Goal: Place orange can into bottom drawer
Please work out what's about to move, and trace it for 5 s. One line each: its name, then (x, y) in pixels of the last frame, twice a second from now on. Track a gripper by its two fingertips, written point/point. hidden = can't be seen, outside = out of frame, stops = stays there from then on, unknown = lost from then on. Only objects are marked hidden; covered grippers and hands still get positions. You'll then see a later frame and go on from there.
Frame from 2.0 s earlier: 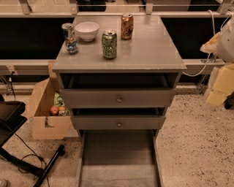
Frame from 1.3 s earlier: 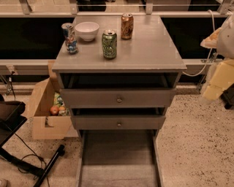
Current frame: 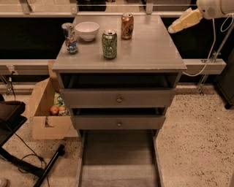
orange can: (127, 26) (127, 26) (127, 26) (127, 26) (127, 26) (126, 26) (121, 26) (120, 26) (126, 22) (134, 16) (141, 11)
robot gripper: (170, 30)/(179, 19) (157, 27)/(168, 16) (144, 24)/(156, 14) (133, 24)/(144, 14) (120, 27)/(132, 16) (113, 29)/(123, 19) (113, 28)/(118, 22) (114, 28)/(118, 22) (119, 24)/(124, 18) (126, 18)/(131, 12) (134, 12)/(139, 5)

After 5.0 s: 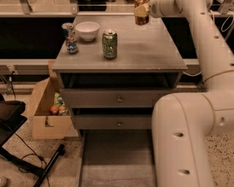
orange can: (141, 11) hidden hidden hidden hidden (171, 109) (162, 116) (156, 124) (150, 131) (145, 138) (140, 144)
robot gripper: (134, 12)/(139, 5) outside outside outside outside (164, 111)/(176, 105) (156, 118)/(167, 111) (151, 126)/(160, 119) (146, 134)/(154, 126) (142, 142)/(149, 133) (137, 149)/(143, 139)

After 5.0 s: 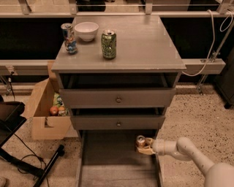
orange can: (140, 144) (131, 147) (122, 151) (115, 154) (112, 157) (110, 160) (109, 161) (106, 160) (100, 153) stops
robot gripper: (137, 149)/(143, 139) (128, 152)/(133, 141) (119, 156)/(124, 144) (112, 159)/(117, 147) (110, 162)/(114, 150) (108, 165)/(112, 153) (107, 167)/(111, 153) (109, 171)/(110, 151) (112, 174)/(110, 148) (113, 172)/(114, 145) (119, 165)/(123, 138)

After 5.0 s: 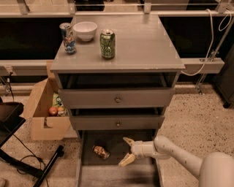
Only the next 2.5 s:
robot gripper: (119, 165)/(123, 138) (125, 159)/(135, 132) (124, 156)/(137, 129) (124, 154)/(138, 126) (129, 152)/(143, 123) (139, 156)/(155, 125)

